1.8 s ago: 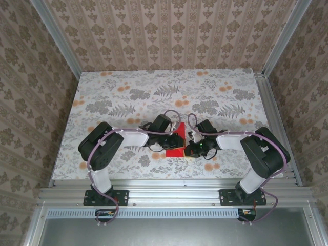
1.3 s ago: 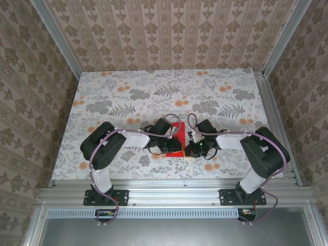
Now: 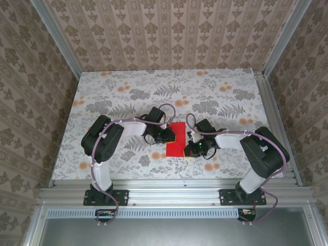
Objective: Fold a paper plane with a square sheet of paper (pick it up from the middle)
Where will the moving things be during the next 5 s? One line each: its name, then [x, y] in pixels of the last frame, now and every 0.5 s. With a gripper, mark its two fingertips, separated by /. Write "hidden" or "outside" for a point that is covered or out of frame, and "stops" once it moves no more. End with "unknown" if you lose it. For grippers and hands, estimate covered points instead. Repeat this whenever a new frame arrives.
robot's left gripper: [173, 141]/[174, 141] [170, 137]/[171, 137] [170, 137]/[171, 137] [170, 137]/[172, 137] [169, 135]/[173, 134] [168, 134]/[172, 133] [167, 140]/[172, 140] stops
robot's right gripper: [184, 156]/[185, 156] [184, 156]/[185, 156] [185, 154]/[186, 154] [182, 142]/[186, 143] [180, 136]/[185, 136] [179, 137]/[184, 137] [179, 139]/[184, 140] [179, 142]/[183, 143] [182, 140]/[187, 140] [180, 139]/[186, 139] [179, 141]/[183, 141]

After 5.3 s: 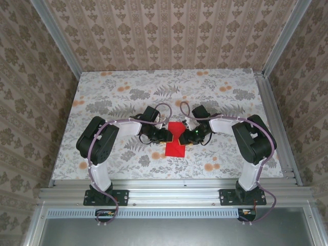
red folded paper: [176, 139] [176, 140] [176, 140] [174, 136] [173, 133] [172, 131] [173, 130] [174, 129] stops
robot's left gripper: [168, 142]/[172, 141] [168, 142]/[172, 141] [168, 142]/[173, 141] [165, 136]/[172, 134] [164, 133]/[169, 129] [168, 127]/[172, 123] [170, 126]/[172, 124] [171, 126]/[171, 126] stops
robot's right gripper: [179, 144]/[183, 144] [177, 146]/[181, 147] [178, 147]/[179, 148] [175, 141]/[176, 142] [173, 134]/[173, 135] [173, 132]/[173, 132] [175, 132]/[175, 133] [175, 132]/[176, 133] [178, 134]/[182, 138] [177, 132]/[182, 139] [174, 133]/[177, 139]

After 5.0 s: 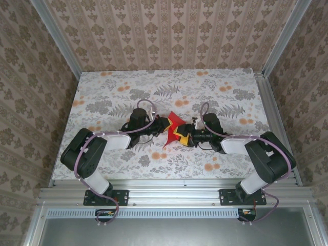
red folded paper: [176, 128] [175, 128] [173, 129] [181, 117] [190, 127] [193, 136] [185, 137] [178, 137] stops
robot's left gripper: [171, 123]/[171, 123] [169, 126]/[170, 125] [167, 127]/[169, 124] [160, 121]/[164, 116] [157, 123]/[164, 117] [141, 129]/[147, 122] [139, 132]/[145, 125] [153, 133]/[160, 129] [170, 132]/[174, 131] [172, 138]/[175, 138] [170, 140]/[172, 140]
robot's right gripper: [174, 133]/[177, 139] [174, 132]/[176, 136] [175, 133]/[176, 135] [182, 125]/[182, 125] [203, 129]/[203, 128] [186, 139]/[187, 138] [169, 147]/[175, 144] [186, 136]/[194, 136] [193, 140]/[200, 140] [191, 139]/[197, 140] [189, 142]/[195, 144]

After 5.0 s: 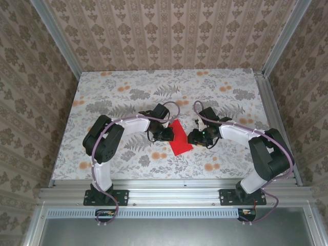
robot's right gripper: [189, 142]/[195, 144] [186, 146]/[192, 147] [184, 143]/[187, 145] [182, 141]/[182, 142] [179, 140]/[179, 140] [177, 140]/[177, 140] [176, 143]/[176, 143] stops

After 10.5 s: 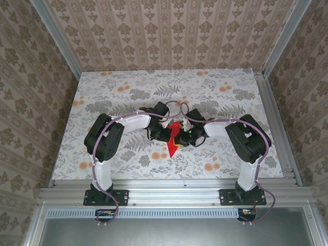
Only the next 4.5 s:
robot's right gripper: [174, 145]/[174, 145] [175, 147]/[176, 147] [171, 149]/[171, 149] [170, 153]/[171, 153] [171, 155]/[171, 155] [167, 156]/[168, 156] [165, 156]/[166, 156] [165, 156]/[166, 156] [173, 143]/[175, 143] [178, 138]/[179, 139]

